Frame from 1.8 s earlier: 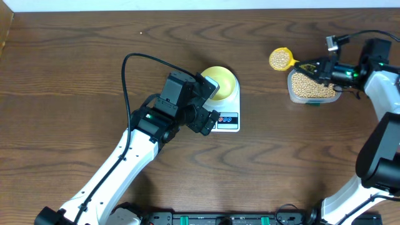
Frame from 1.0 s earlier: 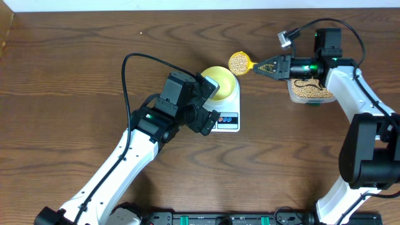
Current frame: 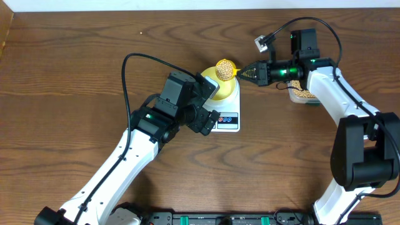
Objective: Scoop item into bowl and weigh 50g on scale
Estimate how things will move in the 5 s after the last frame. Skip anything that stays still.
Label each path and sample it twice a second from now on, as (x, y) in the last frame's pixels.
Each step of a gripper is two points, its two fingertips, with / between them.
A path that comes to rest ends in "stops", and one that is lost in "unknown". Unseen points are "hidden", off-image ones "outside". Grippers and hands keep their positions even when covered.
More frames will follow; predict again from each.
yellow measuring scoop: (228, 70) (227, 70) (227, 70) (228, 72) (228, 72) (226, 73) (224, 74) (224, 74) (221, 64) (225, 58) hidden
robot's right gripper: (238, 74)/(238, 74) (238, 74)/(238, 74) (238, 74)/(238, 74) (238, 74)/(238, 74) (238, 74)/(238, 74) (233, 76)/(233, 76) (233, 76)/(233, 76) (233, 76)/(233, 76) (230, 67)/(230, 67) (237, 58)/(237, 58) (277, 54)/(277, 54)

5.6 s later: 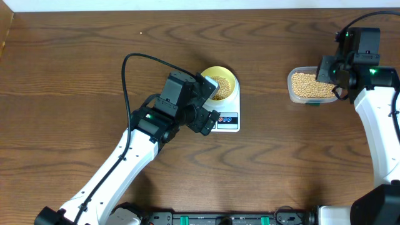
yellow measuring scoop: hidden hidden (321, 86) (322, 86) (323, 85) (324, 85) (327, 83) (328, 82) (325, 81) (321, 77) (319, 68)
robot's right gripper: (328, 68)/(328, 68) (327, 75)/(327, 75) (317, 79)/(317, 79) (313, 82)/(313, 82) (322, 87)/(322, 87) (329, 88)/(329, 88) (337, 87)/(337, 87) (336, 86)/(336, 86) (334, 88)/(334, 88) (331, 82)/(331, 82) (329, 74)/(329, 74)

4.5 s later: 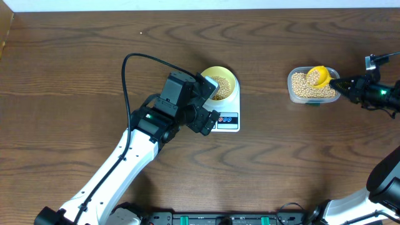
yellow measuring scoop: (321, 77) (319, 68) (296, 67) (274, 66) (252, 64) (237, 66) (234, 64) (230, 65) (227, 66) stops
robot's right gripper: (331, 82)/(331, 82) (329, 74)/(329, 74) (305, 64)/(305, 64) (281, 65)/(281, 65) (261, 67)/(261, 67) (246, 69)/(246, 69) (243, 68)/(243, 68) (239, 69)/(239, 69) stops

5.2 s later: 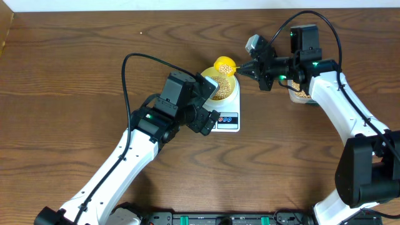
yellow measuring scoop: (227, 66) (227, 66) (227, 66) (226, 66) (227, 63) (249, 55) (288, 60) (315, 69) (323, 77) (317, 80) (314, 81)
robot's right gripper: (238, 70)/(238, 70) (238, 70)/(238, 70) (238, 70)/(238, 70) (237, 70)/(237, 70) (237, 66)/(237, 66) (255, 58)/(255, 58) (301, 54)/(301, 54) (322, 71)/(322, 71) (328, 78)/(328, 78) (320, 82)/(320, 82) (310, 82)/(310, 82)

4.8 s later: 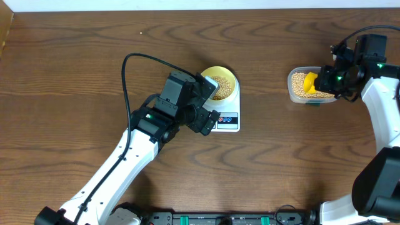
yellow measuring scoop: (313, 83) (314, 80) (316, 77) (316, 75) (314, 75) (312, 75) (292, 71) (271, 68) (251, 64) (243, 65) (235, 65)
robot's right gripper: (315, 82)/(315, 82) (306, 86)/(306, 86) (310, 83)/(310, 83) (318, 82)/(318, 82) (319, 84)/(319, 84) (313, 82)/(313, 82) (305, 75)/(305, 75) (286, 69)/(286, 69) (257, 73)/(257, 73) (240, 75)/(240, 75) (238, 73)/(238, 73)

